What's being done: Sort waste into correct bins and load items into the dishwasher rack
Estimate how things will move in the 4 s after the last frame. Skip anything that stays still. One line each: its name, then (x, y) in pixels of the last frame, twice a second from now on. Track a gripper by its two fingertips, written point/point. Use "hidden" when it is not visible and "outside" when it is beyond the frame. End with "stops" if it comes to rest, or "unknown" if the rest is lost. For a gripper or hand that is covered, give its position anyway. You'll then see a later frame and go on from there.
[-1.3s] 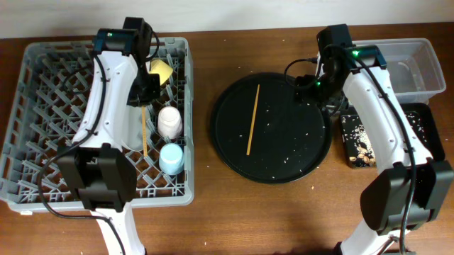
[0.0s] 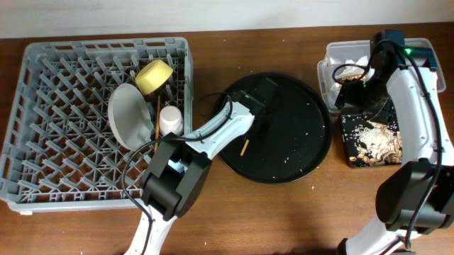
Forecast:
wooden chopstick: (254, 121) (184, 137) (156, 147) (156, 150) stops
robot's left gripper: (251, 133)/(251, 133) (160, 132)/(160, 132) (141, 84)/(179, 82) (138, 67)/(180, 64) (138, 67)/(180, 64) (138, 67)/(180, 64) (125, 90)/(165, 90) (106, 165)/(145, 161) (106, 165)/(145, 161)
robot's right gripper: (340, 108)/(369, 119) (339, 105)/(369, 117) (339, 103)/(370, 114) (365, 83)/(411, 94) (323, 152)/(358, 153) (321, 153)/(355, 154) stops

